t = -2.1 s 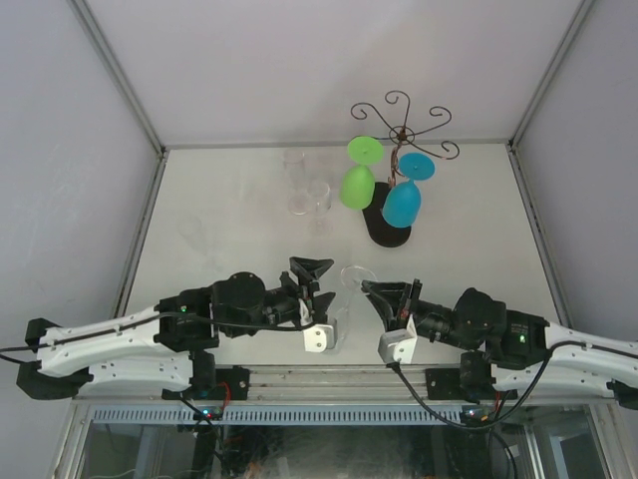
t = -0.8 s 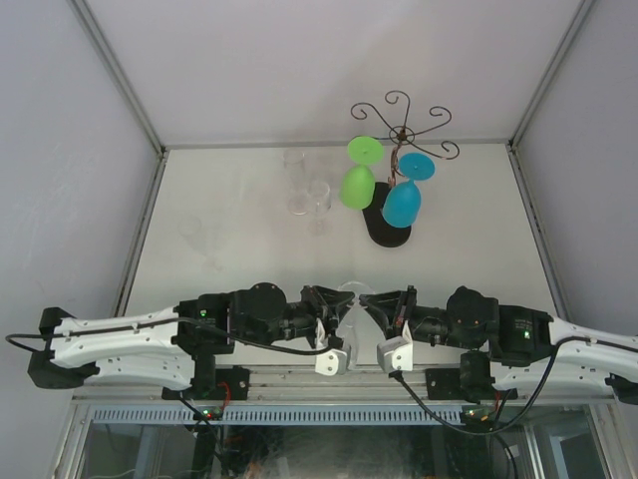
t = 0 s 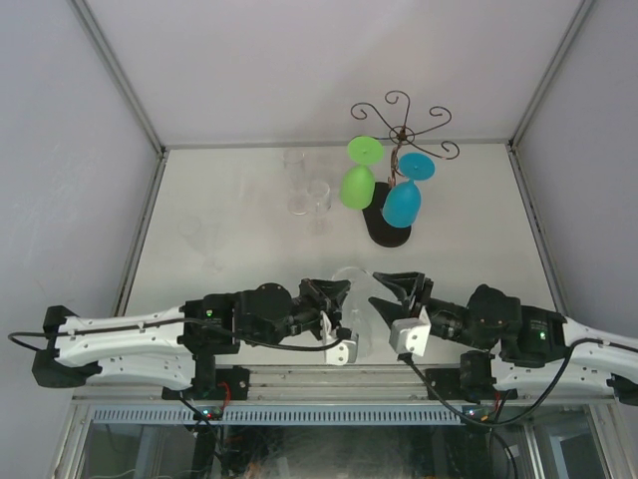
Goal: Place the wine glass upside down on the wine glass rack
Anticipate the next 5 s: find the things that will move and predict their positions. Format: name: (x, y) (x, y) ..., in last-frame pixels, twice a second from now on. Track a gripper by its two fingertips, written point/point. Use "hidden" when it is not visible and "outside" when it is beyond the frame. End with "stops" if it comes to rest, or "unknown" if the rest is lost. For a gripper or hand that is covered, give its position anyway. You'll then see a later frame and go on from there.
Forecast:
clear champagne flute: (356, 311) (349, 294) (349, 286) (352, 290) (357, 285) (399, 260) (458, 223) (494, 188) (469, 179) (457, 169) (445, 168)
robot's left gripper: (349, 285)/(349, 285) (337, 270)/(337, 270) (328, 261)/(328, 261) (330, 264)/(330, 264) (330, 264)/(331, 267) (323, 241)/(332, 263) (312, 219)/(326, 238) (307, 216)/(323, 233) stops
robot's right gripper: (368, 299)/(371, 278) (371, 293)/(386, 269) (342, 293)/(355, 275) (338, 287)/(342, 279) (341, 281)/(342, 280) (379, 256)/(380, 255) (463, 212)/(465, 212) (493, 184)/(494, 184) (470, 169)/(471, 169) (457, 154)/(458, 154) (441, 157)/(442, 157)

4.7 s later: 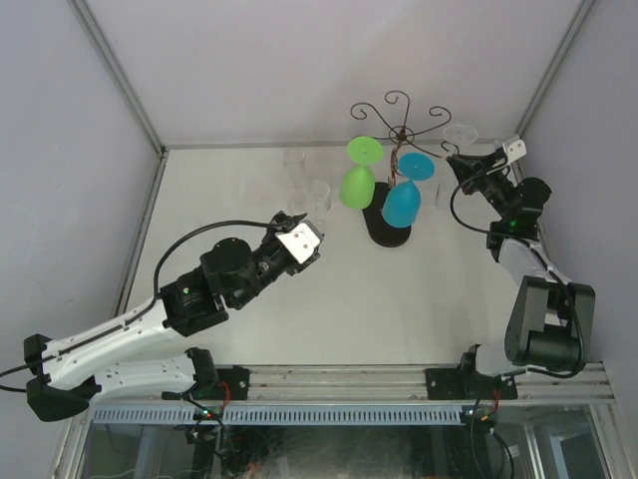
clear champagne flute: (452, 167) (439, 170) (433, 170) (434, 173) (440, 177) (447, 178) (446, 179) stops
robot's left gripper: (306, 215)/(322, 233) (306, 214)/(321, 232) (305, 214)/(321, 231) (305, 214)/(321, 231) (305, 214)/(321, 231) (305, 214)/(321, 231) (305, 214)/(321, 231) (304, 213)/(319, 231) (298, 214)/(314, 232) (264, 215)/(290, 234) (239, 219)/(266, 228)
robot's right gripper: (450, 155)/(451, 155) (436, 158)/(437, 157) (430, 160)/(431, 159) (427, 162)/(427, 162) (437, 167)/(437, 166) (448, 166)/(450, 166) (445, 169)/(447, 168) (437, 175)/(449, 169) (445, 188)/(464, 182) (447, 210)/(474, 204) (442, 209)/(477, 190)

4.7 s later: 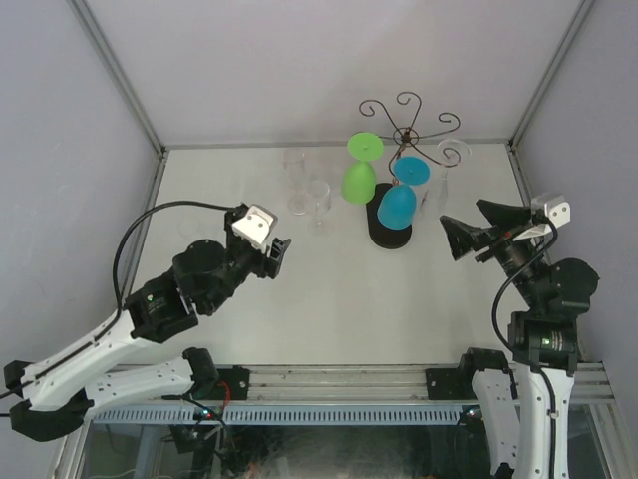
clear champagne flute: (442, 180) (441, 180) (441, 180) (445, 181) (445, 181) (442, 180) (442, 180) (443, 179) (445, 178) (440, 179) (430, 187)
green plastic wine glass: (362, 169) (362, 169) (362, 169) (362, 169) (362, 169) (362, 169) (362, 169) (361, 170) (362, 169) (360, 164) (360, 151)
blue plastic wine glass: (402, 194) (402, 194) (402, 194) (402, 194) (402, 194) (402, 194) (402, 194) (403, 194) (405, 193) (399, 191) (384, 186)
robot's left gripper: (262, 222)/(288, 238) (224, 218)/(251, 225) (216, 232)/(243, 238) (218, 246)/(244, 252) (222, 250)/(248, 257) stops
robot's right gripper: (444, 213)/(477, 199) (445, 194)/(482, 173) (434, 148)/(470, 124) (418, 123)/(451, 104) (407, 127)/(433, 110) (396, 138)/(418, 119) (390, 144)/(411, 124) (390, 144)/(409, 126) (393, 142)/(408, 129) (391, 140)/(409, 131) (395, 136)/(416, 132)

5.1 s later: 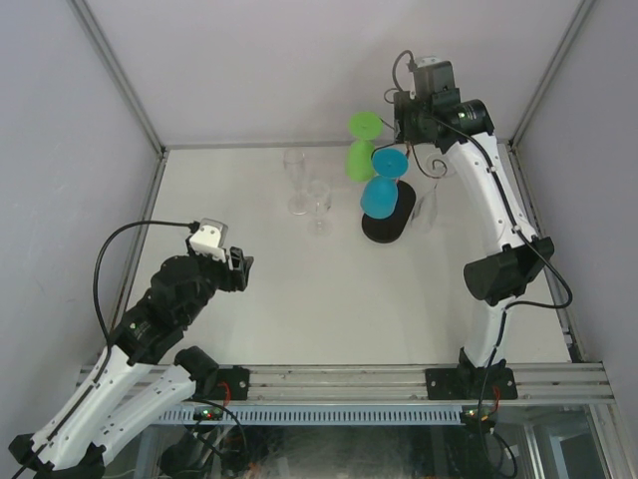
clear champagne flute: (431, 191) (429, 198) (429, 198) (430, 195) (429, 195) (426, 194) (426, 194) (426, 194) (426, 194) (423, 195) (416, 197)
green plastic wine glass: (363, 147) (372, 145) (377, 142) (375, 140) (372, 141) (370, 143) stops
robot's right gripper: (398, 136)/(420, 134) (404, 142)/(427, 142) (415, 137)/(437, 140) (414, 134)/(436, 136) (405, 127)/(431, 130) (404, 116)/(439, 118) (424, 116)/(463, 93) (406, 144)/(430, 116) (399, 152)/(418, 125) (398, 149)/(412, 131) (393, 150)/(411, 133)

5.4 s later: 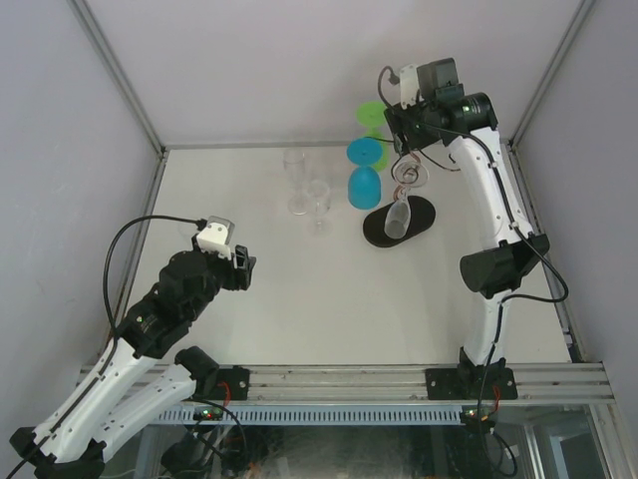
clear champagne flute: (404, 199) (392, 195) (383, 189) (383, 186) (384, 186) (386, 186) stops
green plastic wine glass: (373, 136) (383, 130) (388, 124) stops
blue plastic wine glass: (365, 174) (364, 162) (362, 153) stops
robot's right gripper: (397, 149)/(418, 138) (398, 147)/(420, 143) (402, 142)/(424, 141) (399, 138)/(422, 138) (391, 132)/(418, 131) (393, 128)/(422, 127) (403, 126)/(432, 125) (411, 115)/(445, 114) (428, 145)/(469, 137) (418, 197)/(455, 178) (359, 255)/(392, 222)

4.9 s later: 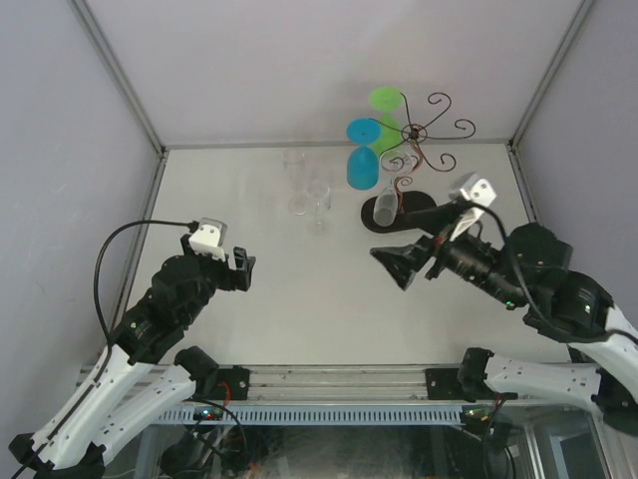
short clear wine glass: (319, 206) (319, 206) (319, 206) hidden hidden hidden hidden hidden hidden (313, 239) (319, 256)
robot's left gripper: (222, 250)/(253, 257) (216, 249)/(252, 257) (199, 248)/(237, 253) (196, 248)/(234, 253) (196, 248)/(234, 253) (196, 248)/(234, 253) (196, 248)/(234, 253) (194, 248)/(233, 252) (191, 248)/(230, 250) (196, 250)/(233, 252) (235, 253)/(265, 258)
robot's right gripper: (370, 248)/(403, 216) (300, 283)/(335, 250) (290, 267)/(327, 251) (302, 237)/(338, 233) (303, 210)/(338, 209) (305, 206)/(338, 203) (306, 200)/(334, 198) (303, 203)/(328, 199) (297, 222)/(322, 215) (293, 261)/(319, 248) (312, 278)/(339, 266)

